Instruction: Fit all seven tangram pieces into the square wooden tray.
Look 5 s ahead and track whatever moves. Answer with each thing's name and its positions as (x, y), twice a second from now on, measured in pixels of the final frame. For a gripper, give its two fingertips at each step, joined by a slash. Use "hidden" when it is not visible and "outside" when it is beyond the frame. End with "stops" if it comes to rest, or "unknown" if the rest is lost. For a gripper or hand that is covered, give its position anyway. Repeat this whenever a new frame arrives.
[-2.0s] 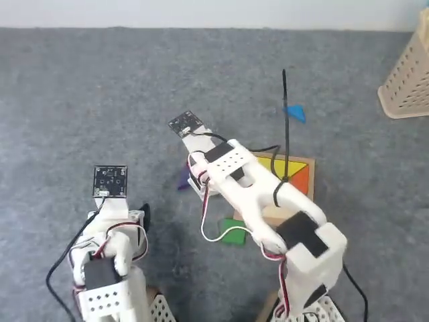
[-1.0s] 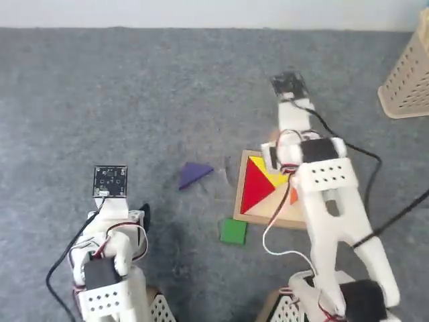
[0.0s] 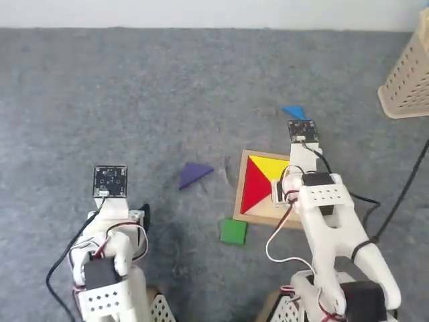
small blue triangle: (296, 113) (296, 113) (296, 113) (296, 113) (296, 113) (296, 113) (296, 113) hidden hidden hidden (296, 146)
right gripper: (285, 192)/(298, 191) (285, 192)/(299, 191) (287, 192)/(301, 191) (288, 192)/(302, 191) (290, 192)/(304, 191) (304, 160)/(318, 159) (312, 132)/(327, 131) (299, 123)/(314, 120) (291, 121)/(305, 116) (293, 133)/(304, 126) (296, 145)/(303, 135)

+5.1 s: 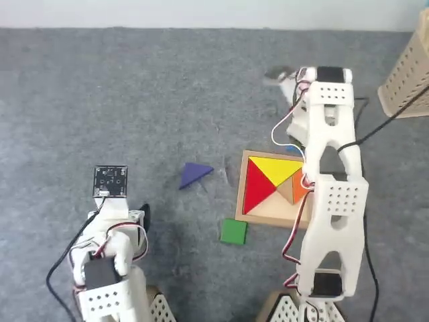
small blue triangle: (296, 146) (296, 146) (296, 146) (296, 145) (296, 157) (296, 164) hidden hidden hidden hidden hidden
right gripper: (296, 147)/(302, 137) (297, 149)/(301, 138) (296, 150)/(300, 138) (295, 149)/(301, 138) (291, 159)/(299, 150) (264, 181)/(272, 172) (223, 210)/(231, 201) (256, 213)/(262, 203) (269, 211)/(275, 201) (267, 206)/(276, 197) (227, 203)/(235, 193)

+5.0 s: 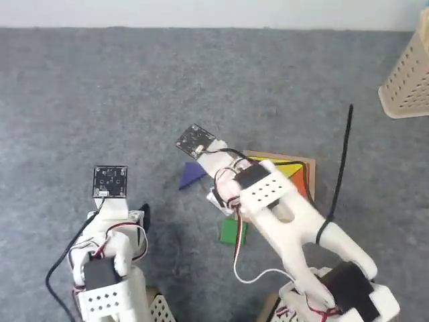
small brown triangle: hidden hidden (287, 189) (287, 189) (287, 189) (287, 189) (288, 192) (289, 198) (289, 198) (289, 198) hidden
right gripper: (227, 203)/(235, 193) (231, 220)/(236, 205) (235, 237)/(237, 216) (235, 242)/(237, 220) (233, 244)/(234, 219) (232, 243)/(236, 221) (231, 240)/(236, 219) (229, 240)/(235, 218) (234, 241)/(239, 220) (243, 237)/(250, 218) (263, 216)/(278, 202)

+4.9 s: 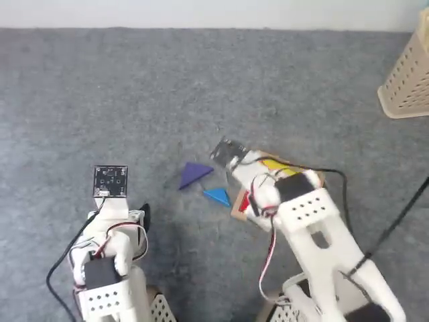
right gripper: (263, 218)/(277, 203) (262, 209)/(281, 201) (265, 204)/(284, 197) (267, 205)/(285, 198) (268, 207)/(285, 199) (269, 208)/(286, 200) (272, 210)/(286, 203) (274, 213)/(286, 206) (276, 218)/(287, 212) (284, 219)/(295, 214) (291, 220)/(302, 216)

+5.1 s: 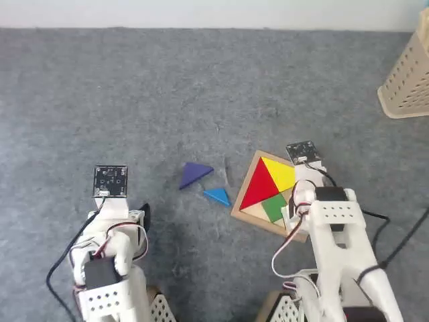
small brown triangle: (289, 198) (288, 196) (287, 195) (284, 185) (280, 177) (280, 177) (280, 177) (280, 177) (280, 177) hidden hidden
green square: (276, 207) (276, 208) (276, 208) (274, 201) (273, 195) (273, 195) (273, 195) hidden hidden hidden hidden
square wooden tray: (280, 195) (278, 195) (277, 194) (273, 188) (269, 182) stops
right gripper: (293, 220)/(304, 217) (298, 217)/(308, 214) (302, 214)/(313, 212) (304, 203)/(314, 200) (288, 193)/(299, 190) (252, 196)/(263, 189) (216, 199)/(227, 188) (213, 204)/(224, 189) (221, 200)/(230, 190) (242, 197)/(250, 188) (262, 193)/(271, 187)

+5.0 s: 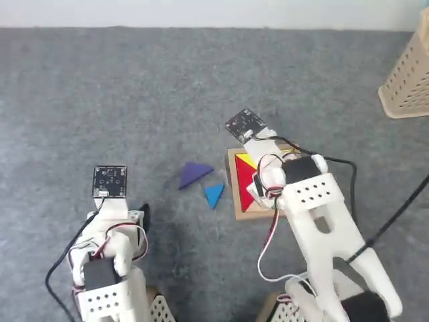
small blue triangle: (214, 195) (214, 195) (214, 195) (215, 196) (214, 196) (222, 194) (286, 230) (302, 241) (298, 241) (292, 243) (299, 244)
right gripper: (262, 193)/(271, 187) (214, 189)/(230, 179) (204, 189)/(226, 189) (205, 191)/(232, 191) (207, 192)/(223, 192) (214, 188)/(228, 186) (270, 181)/(281, 182) (299, 208)/(309, 200) (299, 238)/(305, 222) (295, 251)/(293, 235) (304, 249)/(302, 235)

